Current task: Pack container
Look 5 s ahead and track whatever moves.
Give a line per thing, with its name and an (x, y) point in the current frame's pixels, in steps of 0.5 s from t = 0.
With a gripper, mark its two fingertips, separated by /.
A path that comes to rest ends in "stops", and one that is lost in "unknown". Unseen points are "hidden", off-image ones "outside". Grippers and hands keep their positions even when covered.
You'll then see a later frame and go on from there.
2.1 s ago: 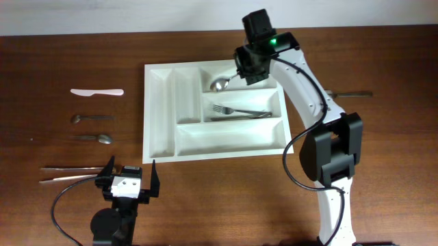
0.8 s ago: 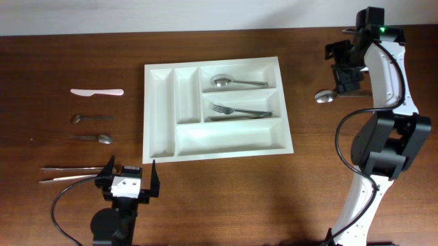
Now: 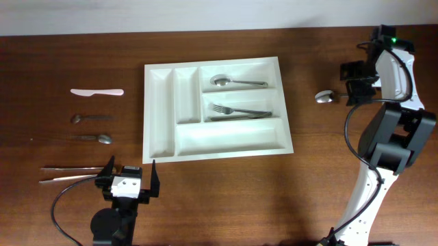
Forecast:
large metal spoon: (342, 95) (342, 95) (342, 95) (342, 95) (342, 95) (342, 95) (343, 98) (342, 97) (337, 72) (279, 59) (239, 82)
robot's right gripper: (342, 80)/(348, 104) (338, 88)/(345, 111) (337, 87)/(344, 110) (337, 90)/(344, 113) (337, 94)/(344, 116) (337, 96)/(342, 113) (338, 101)/(340, 106) (337, 98)/(337, 98) (331, 71)/(331, 72) (273, 58)/(273, 58) (236, 65)/(236, 67)

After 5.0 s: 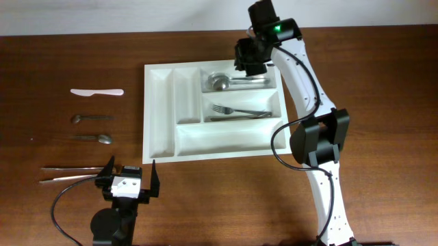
robot's left gripper: (114, 157)/(152, 161) (114, 157)/(152, 161) (114, 157)/(152, 161) (114, 157)/(152, 161) (114, 157)/(152, 161) (114, 157)/(152, 161) (114, 157)/(152, 161) (113, 155)/(151, 158) (81, 172)/(126, 168) (73, 169)/(122, 165) (79, 145)/(120, 134)
robot's right gripper: (236, 65)/(236, 67) (244, 56)/(248, 68) (343, 71)/(351, 88) (347, 88)/(375, 104) (358, 94)/(390, 107) (356, 94)/(386, 103) (349, 91)/(380, 97) stops

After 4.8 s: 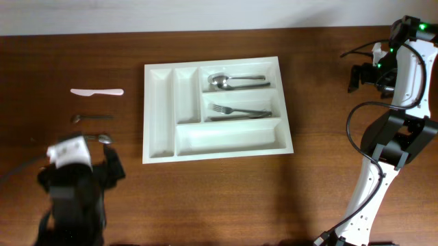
robot's left gripper: (61, 159)/(106, 145) (83, 162)/(114, 137) (68, 195)/(69, 155) (77, 201)/(73, 167) (74, 190)/(74, 156) (74, 192)/(78, 158) (72, 194)/(75, 160) (77, 197)/(76, 164) (78, 198)/(78, 166) (75, 195)/(75, 164) (78, 197)/(78, 166)

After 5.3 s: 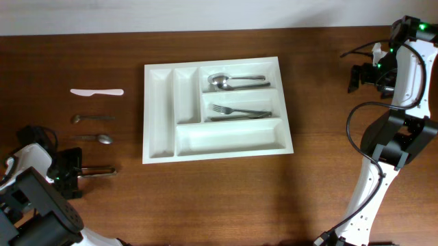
metal tongs: (80, 174) (81, 169) (82, 165) (81, 155) (85, 121) (138, 90) (177, 111) (217, 132) (226, 137) (225, 140) (225, 141)
robot's left gripper: (78, 197)/(78, 166) (78, 193)/(78, 170) (78, 183)/(78, 179) (84, 159)/(83, 156) (75, 117)/(74, 114) (154, 87)/(155, 84) (199, 116)/(201, 111) (218, 135)/(220, 126) (227, 139)/(228, 130) (233, 130)/(233, 115) (217, 82)/(223, 54)

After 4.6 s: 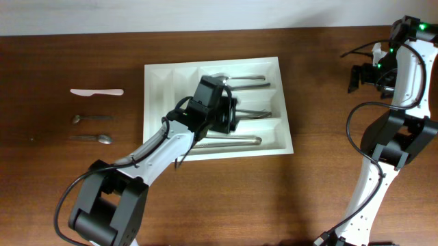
robot's left gripper: (238, 117)/(239, 101) (206, 78)/(213, 52) (140, 72)/(149, 50) (122, 60)/(125, 42) (116, 112)/(121, 82) (71, 146)/(72, 111) (76, 155)/(74, 122) (84, 161)/(83, 129) (85, 160)/(83, 129) (90, 161)/(86, 131) (84, 145)/(82, 114)

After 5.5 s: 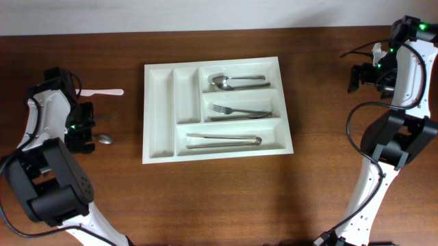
robot's left gripper: (88, 153)/(87, 124) (88, 158)/(87, 131) (88, 157)/(89, 130) (90, 159)/(90, 132) (89, 160)/(88, 133) (90, 160)/(89, 134) (89, 159)/(89, 132) (87, 158)/(90, 131) (86, 157)/(90, 130) (88, 153)/(92, 126) (88, 152)/(92, 126)

